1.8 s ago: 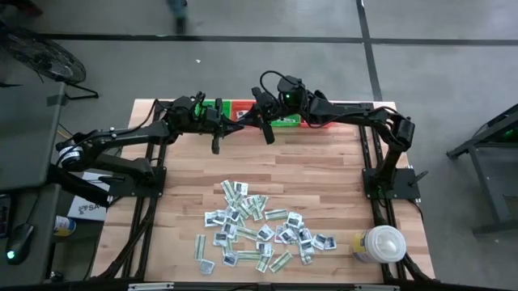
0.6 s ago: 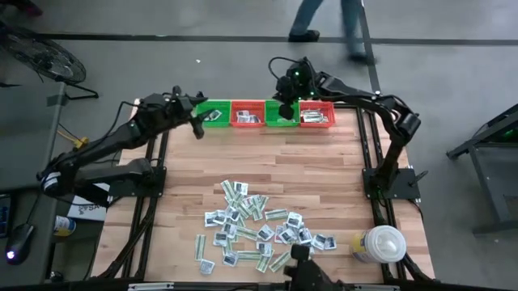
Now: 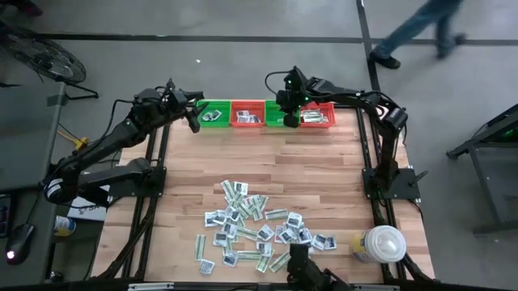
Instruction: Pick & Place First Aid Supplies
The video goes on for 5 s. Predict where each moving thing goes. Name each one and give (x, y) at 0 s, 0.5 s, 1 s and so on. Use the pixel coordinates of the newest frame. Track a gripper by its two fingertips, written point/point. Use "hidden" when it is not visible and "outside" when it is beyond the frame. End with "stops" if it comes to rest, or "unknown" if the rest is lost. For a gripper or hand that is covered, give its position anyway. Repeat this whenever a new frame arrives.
robot's left gripper: (203, 93)/(209, 102) (204, 94)/(209, 103) (207, 100)/(212, 110) (209, 118)/(211, 127) (209, 128)/(210, 138) (210, 151)/(209, 161) (216, 172)/(217, 181) (225, 177)/(227, 185) (220, 179)/(223, 188) (218, 183)/(220, 187) (220, 185)/(220, 185)
robot's right gripper: (279, 110)/(279, 110) (279, 114)/(279, 111) (278, 115)/(279, 110) (275, 117)/(276, 112) (269, 136)/(271, 131) (275, 141)/(277, 136) (288, 138)/(289, 132) (303, 137)/(305, 132) (316, 140)/(318, 135) stops

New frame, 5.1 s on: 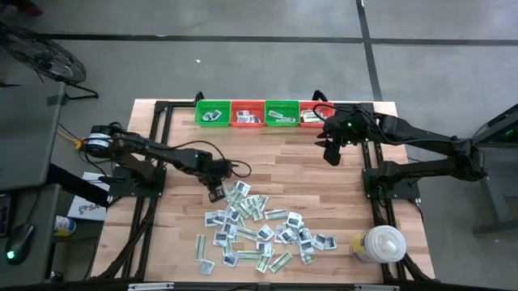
wrapped adhesive bandage: (227, 188) (236, 163) (250, 128) (251, 116) (253, 112) (254, 112) (257, 111) (272, 107) (287, 103) hidden hidden
robot's left gripper: (220, 184)/(220, 184) (231, 158)/(231, 158) (241, 125)/(241, 125) (243, 112)/(243, 112) (250, 112)/(250, 112) (251, 113)/(251, 113) (251, 115)/(251, 115) (244, 108)/(248, 114) (218, 95)/(223, 103) (212, 90)/(216, 97) (208, 92)/(212, 100)
robot's right gripper: (315, 144)/(316, 139) (307, 141)/(308, 135) (291, 133)/(293, 123) (268, 127)/(270, 117) (257, 122)/(259, 113) (258, 120)/(259, 116) (258, 116)/(258, 116) (261, 113)/(261, 113) (289, 104)/(289, 104) (314, 108)/(314, 108) (312, 116)/(312, 116)

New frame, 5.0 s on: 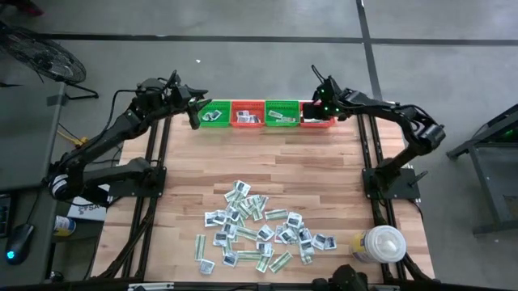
robot's left gripper: (208, 92)/(212, 100) (209, 94)/(212, 102) (209, 95)/(212, 103) (209, 96)/(212, 104) (214, 123)/(214, 130) (226, 157)/(226, 162) (237, 180)/(239, 183) (236, 185)/(241, 187) stops
robot's right gripper: (312, 116)/(312, 116) (311, 115)/(313, 115) (314, 109)/(319, 109) (315, 98)/(320, 99) (308, 96)/(312, 95) (306, 98)/(310, 96) (306, 101)/(309, 98) (304, 105)/(307, 101) (304, 107)/(306, 103) stops

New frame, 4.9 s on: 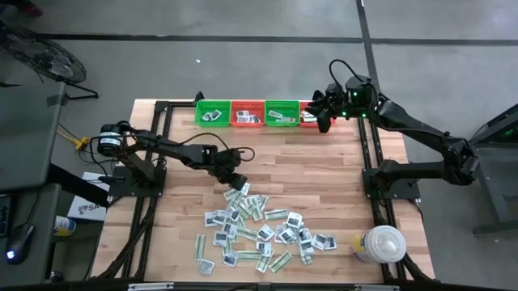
wrapped adhesive bandage: (237, 200) (237, 200) (237, 200) (237, 200) (237, 200) (237, 200) (238, 199) (239, 199) (240, 199) (241, 197) (243, 191)
robot's left gripper: (237, 184)/(241, 187) (239, 185)/(244, 188) (249, 179)/(252, 183) (249, 177)/(249, 184) (250, 176)/(249, 183) (249, 182)/(246, 189) (243, 184)/(240, 191) (244, 184)/(242, 190) (244, 189)/(243, 189) (244, 185)/(244, 185) (246, 181)/(246, 181)
robot's right gripper: (304, 110)/(307, 105) (305, 111)/(307, 106) (305, 112)/(307, 108) (305, 115)/(307, 111) (305, 116)/(307, 111) (305, 117)/(307, 113) (306, 118)/(308, 114) (306, 119)/(308, 114) (307, 120)/(309, 116) (307, 120)/(309, 116) (306, 124)/(307, 120)

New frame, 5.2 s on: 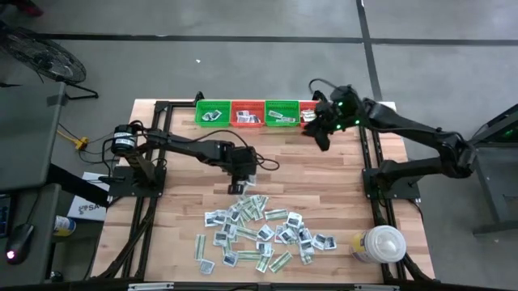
square wipe packet: (250, 179) (253, 176) (257, 172) (262, 169) (267, 167) (269, 167) (282, 150) (299, 126) (297, 115) (273, 105) (257, 104)
wrapped adhesive bandage: (244, 188) (248, 184) (253, 180) (259, 177) (265, 175) (267, 177) stops
robot's left gripper: (247, 177)/(247, 177) (250, 173)/(250, 173) (254, 170)/(254, 170) (262, 167)/(262, 167) (265, 167)/(265, 167) (260, 165)/(260, 169) (252, 164)/(254, 172) (250, 150)/(251, 159) (232, 129)/(235, 138) (231, 117)/(233, 125) (240, 109)/(241, 116)
robot's right gripper: (300, 135)/(301, 130) (281, 162)/(282, 158) (267, 168)/(268, 164) (267, 166)/(269, 163) (269, 166)/(270, 165) (271, 167)/(271, 167) (279, 154)/(279, 154) (300, 124)/(300, 124) (300, 117)/(300, 117) (274, 103)/(274, 103) (253, 101)/(253, 101)

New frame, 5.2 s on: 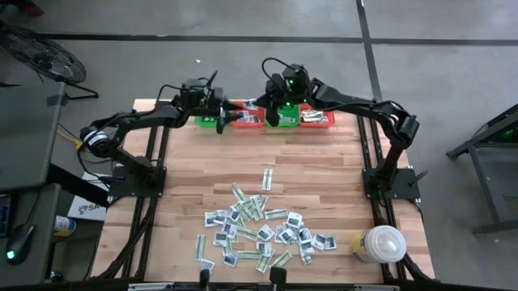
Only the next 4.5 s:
square wipe packet: (251, 104) (248, 108) (248, 109) (248, 108) (248, 107) (248, 107) (246, 108) (244, 109) (244, 112) (244, 115)
robot's right gripper: (253, 103)/(253, 103) (250, 108)/(250, 108) (250, 110)/(250, 110) (250, 108)/(250, 108) (249, 108)/(249, 108) (250, 107)/(250, 106) (262, 92)/(267, 85) (270, 90)/(275, 83) (292, 88)/(300, 81) (309, 91)/(317, 83)

